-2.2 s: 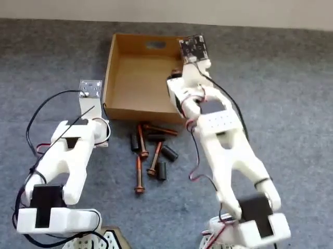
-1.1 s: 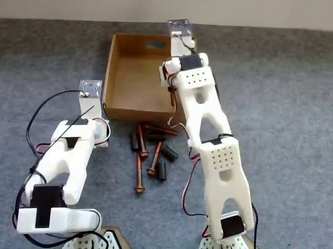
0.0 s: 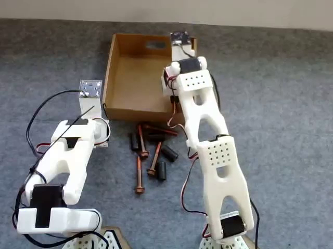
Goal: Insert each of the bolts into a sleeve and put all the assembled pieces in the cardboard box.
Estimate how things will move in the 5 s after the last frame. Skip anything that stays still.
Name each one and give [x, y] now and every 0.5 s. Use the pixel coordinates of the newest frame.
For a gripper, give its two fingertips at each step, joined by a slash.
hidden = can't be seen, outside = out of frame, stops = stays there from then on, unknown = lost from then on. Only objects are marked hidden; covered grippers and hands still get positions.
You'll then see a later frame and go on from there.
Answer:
assembled bolt with black sleeve: [174, 97] [174, 102] [175, 101] [176, 100] [176, 100] [176, 100] [176, 100] hidden hidden [187, 100] [185, 100]
right gripper: [170, 95]/[179, 94] [168, 101]/[180, 100] [169, 96]/[183, 94] [171, 89]/[186, 88] [174, 89]/[188, 87] [176, 88]/[190, 87] [179, 89]/[191, 88] [180, 93]/[192, 92] [182, 97]/[194, 96] [208, 71]/[220, 72] [208, 83]/[220, 84]

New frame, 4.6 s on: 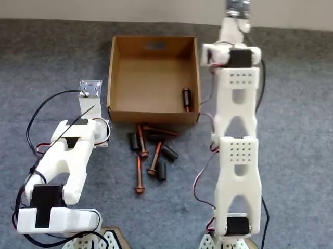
right gripper: [215, 66]/[227, 67] [207, 88]/[218, 89] [211, 88]/[223, 90] [225, 75]/[237, 77] [234, 70]/[247, 73] [230, 86]/[244, 89] [201, 130]/[215, 129] [181, 160]/[194, 155] [168, 161]/[181, 155] [165, 153]/[174, 147] [180, 160]/[189, 156]

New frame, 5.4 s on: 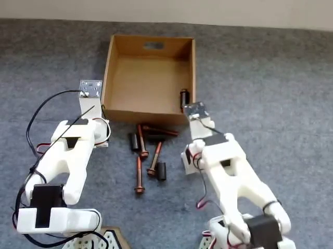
black sleeve: hidden [197, 164] hidden hidden hidden [207, 168] [206, 170] hidden hidden hidden hidden
left gripper: [94, 143]/[99, 143] [94, 143]/[99, 143] [94, 143]/[99, 143] [94, 143]/[99, 143] [94, 143]/[99, 143] [94, 143]/[99, 143] [94, 143]/[99, 143] [94, 143]/[99, 143] [122, 148]/[127, 150] [134, 158]/[143, 161] [131, 159]/[145, 164]
right gripper: [191, 165]/[200, 163] [191, 164]/[201, 161] [193, 168]/[206, 161] [194, 169]/[208, 161] [196, 170]/[210, 162] [197, 171]/[212, 162] [201, 171]/[210, 166] [199, 165]/[208, 161] [199, 159]/[208, 157] stops

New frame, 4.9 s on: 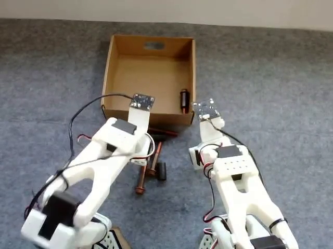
copper-coloured bolt: [143, 176] [143, 176] [142, 177] [141, 176] [140, 175] hidden [117, 167] [117, 167] [117, 167] [114, 163] [112, 159]
left gripper: [131, 156]/[144, 160] [131, 170]/[148, 174] [134, 171]/[148, 176] [137, 172]/[145, 175] [135, 172]/[142, 176] [125, 169]/[131, 174] [114, 165]/[118, 170] [112, 165]/[119, 169] [110, 165]/[119, 169] [107, 163]/[120, 163] [103, 160]/[120, 156]

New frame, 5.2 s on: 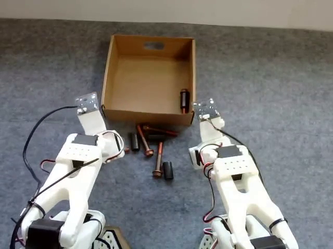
copper-coloured bolt: [111, 157] hidden [110, 152] [110, 149] [107, 153] [106, 158] [111, 162] [116, 167] [119, 161] [120, 139] [129, 124]
left gripper: [101, 159]/[120, 154] [102, 161]/[127, 154] [104, 160]/[125, 150] [106, 154]/[115, 146] [103, 154]/[109, 149] [101, 157]/[107, 153] [108, 157]/[114, 156] [115, 158]/[121, 159] [118, 151]/[125, 153] [118, 129]/[125, 131] [125, 114]/[133, 115]
right gripper: [199, 159]/[208, 157] [199, 159]/[208, 157] [199, 159]/[208, 157] [199, 159]/[208, 157] [199, 159]/[208, 157] [199, 159]/[208, 157] [199, 159]/[208, 157] [199, 159]/[208, 157] [199, 159]/[208, 157] [198, 154]/[208, 151] [196, 148]/[208, 145]

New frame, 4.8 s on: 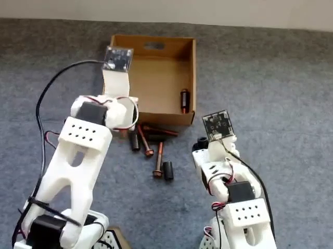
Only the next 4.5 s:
black sleeve: [203, 145] [202, 149] [200, 162] [200, 165] [201, 165] [201, 162] [201, 156] [201, 150] [193, 124] [184, 94]
copper-coloured bolt: [123, 123] [136, 125] [135, 128] [135, 129] [135, 129] [135, 129] [135, 129] [135, 129] [138, 102] [140, 68]
left gripper: [120, 113]/[128, 114] [133, 115]/[141, 116] [132, 118]/[140, 119] [132, 118]/[140, 120] [132, 118]/[140, 120] [132, 118]/[140, 120] [132, 118]/[140, 120] [132, 118]/[140, 120] [134, 94]/[143, 95] [136, 64]/[147, 64]
right gripper: [197, 146]/[209, 144] [196, 150]/[208, 148] [196, 162]/[206, 159] [195, 166]/[205, 162] [196, 166]/[205, 162] [196, 163]/[205, 159] [195, 157]/[206, 153] [195, 151]/[206, 148] [187, 125]/[200, 122] [177, 94]/[192, 91]

